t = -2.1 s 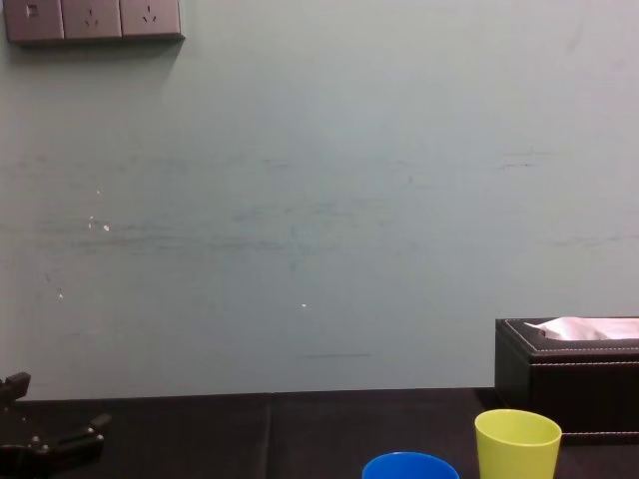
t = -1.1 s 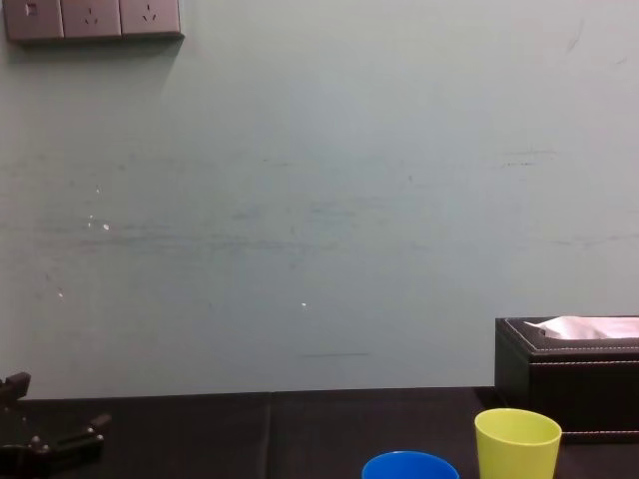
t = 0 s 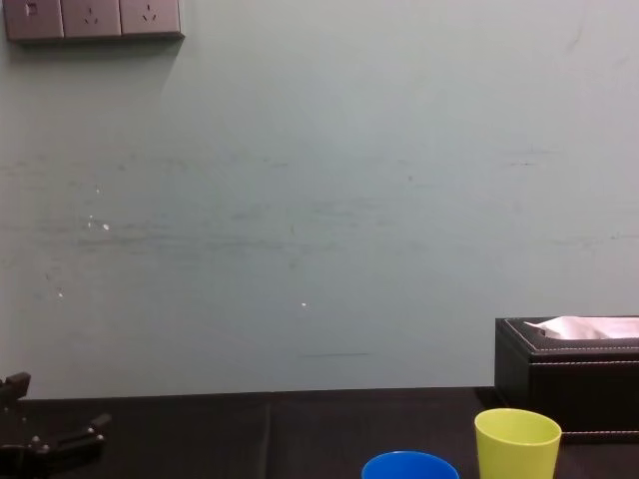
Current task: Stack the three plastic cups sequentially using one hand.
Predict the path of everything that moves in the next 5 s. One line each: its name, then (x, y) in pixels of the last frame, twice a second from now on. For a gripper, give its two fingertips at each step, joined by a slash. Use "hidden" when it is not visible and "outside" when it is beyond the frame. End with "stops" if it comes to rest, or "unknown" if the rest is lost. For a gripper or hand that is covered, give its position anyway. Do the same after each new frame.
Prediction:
purple plastic cup: hidden hidden hidden hidden hidden hidden hidden hidden hidden (529, 449) (473, 392)
right gripper: outside outside outside outside outside outside outside outside outside (475, 476)/(544, 434) (420, 415)/(485, 381)

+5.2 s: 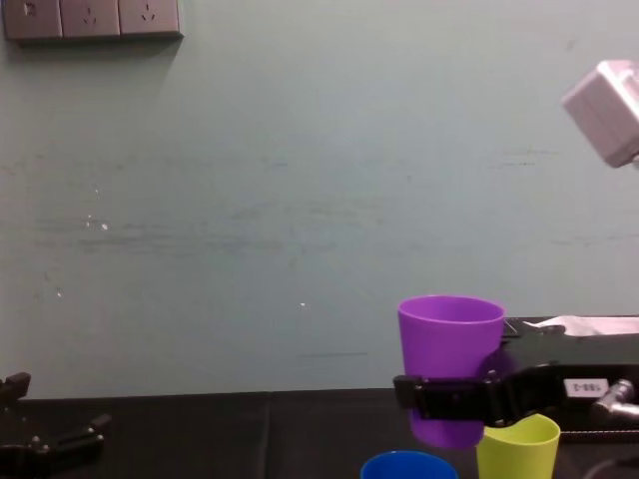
purple plastic cup: (450, 369) (425, 389) (410, 405) (402, 418) (403, 421) (403, 424) (402, 429) (410, 469) (412, 477) stops
right gripper: (398, 390)/(461, 359) (376, 410)/(437, 376) (362, 426)/(422, 390) (355, 440)/(414, 402) (356, 443)/(415, 404) (356, 446)/(415, 407) (354, 450)/(414, 411) (349, 457)/(414, 410) (346, 456)/(415, 408) (361, 414)/(431, 370) (431, 432)/(500, 388)

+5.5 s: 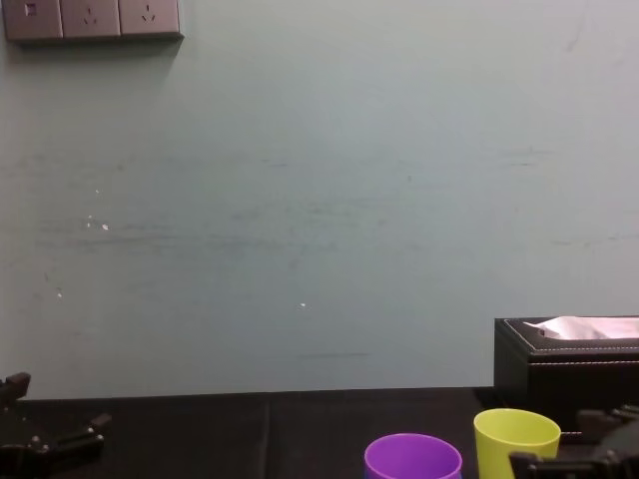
yellow-green plastic cup: (516, 468) (516, 468) (516, 468) (516, 468) (516, 468) (516, 468) (513, 467) (510, 466) (511, 467) (514, 466) (506, 432)
right gripper: (513, 467)/(582, 423) (534, 477)/(604, 463) (519, 477)/(589, 470) (496, 477)/(566, 463) (475, 477)/(546, 454) (467, 477)/(538, 451) (462, 477)/(533, 448) (456, 477)/(527, 445) (457, 477)/(528, 445) (465, 477)/(528, 448) (462, 441)/(519, 418)

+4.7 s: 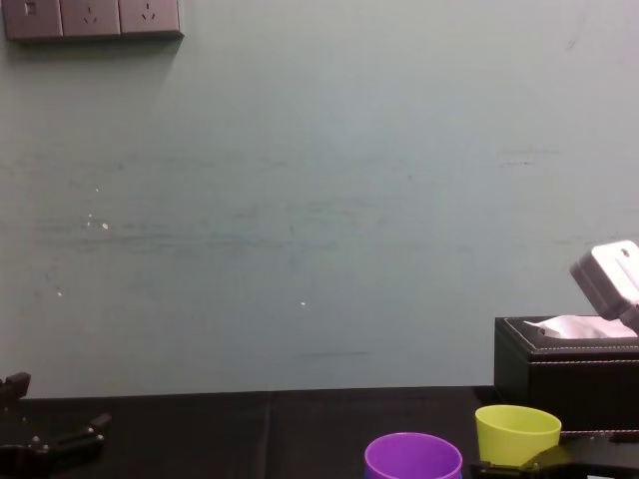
yellow-green plastic cup: (515, 465) (500, 409) (485, 335) (461, 337) (438, 370) (425, 393) (422, 401) (421, 400) (417, 398) (411, 405) (409, 415)
right gripper: (470, 476)/(527, 450) (457, 418)/(513, 396) (437, 342)/(496, 324) (411, 343)/(472, 325) (388, 378)/(449, 356) (375, 404)/(436, 378) (372, 413)/(433, 386) (372, 412)/(432, 385) (369, 410)/(428, 383) (365, 418)/(423, 389) (363, 430)/(421, 398)

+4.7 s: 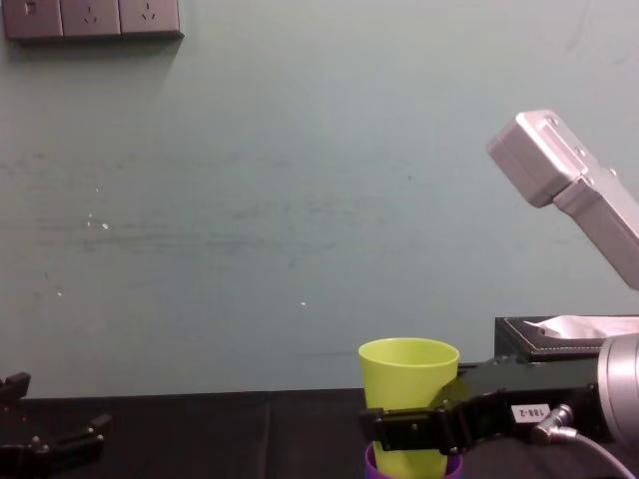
yellow-green plastic cup: (409, 409) (409, 419) (409, 437) (413, 477) stops
right gripper: (363, 423)/(421, 393) (363, 434)/(421, 402) (362, 444)/(421, 407) (360, 432)/(427, 384) (396, 370)/(471, 335) (501, 385)/(587, 364) (526, 428)/(615, 410) stops

